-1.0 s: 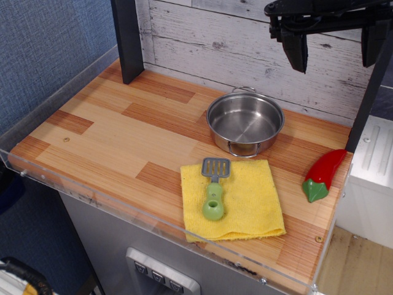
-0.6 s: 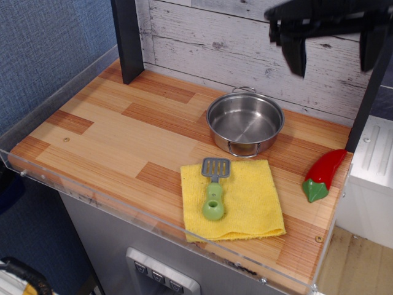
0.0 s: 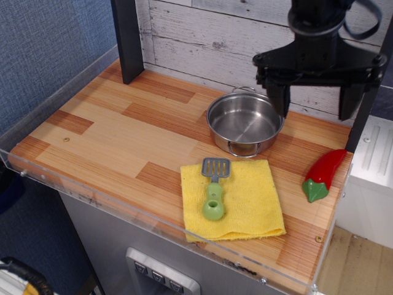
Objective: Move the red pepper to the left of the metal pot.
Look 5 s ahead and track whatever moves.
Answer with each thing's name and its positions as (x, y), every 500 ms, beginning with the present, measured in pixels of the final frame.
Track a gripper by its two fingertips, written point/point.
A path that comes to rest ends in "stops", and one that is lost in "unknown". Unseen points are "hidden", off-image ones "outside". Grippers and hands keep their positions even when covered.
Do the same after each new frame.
red toy pepper: (322, 175) (322, 175) (322, 175) (320, 175) (319, 175) (319, 183) (328, 176) (317, 124) (262, 87) (201, 68) (169, 72)
black gripper: (282, 117)/(345, 119) (284, 146)/(341, 153) (287, 174)/(339, 184) (293, 172)/(337, 180) (298, 170)/(335, 176) (303, 179)/(336, 184) (311, 172)/(344, 175) (298, 122)/(332, 120) (244, 86)/(276, 80) (184, 69)/(212, 61) (154, 74)/(179, 67)

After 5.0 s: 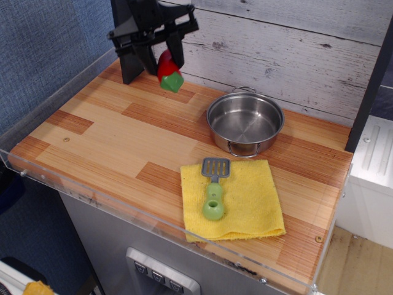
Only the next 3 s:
red toy pepper: (169, 72) (157, 82) (170, 101) (181, 101) stops
black gripper: (154, 74)/(179, 67) (143, 85)/(166, 78) (157, 104)/(178, 97) (167, 105)/(191, 96) (168, 105)/(201, 93) (170, 87)/(207, 69) (155, 37)/(196, 15)

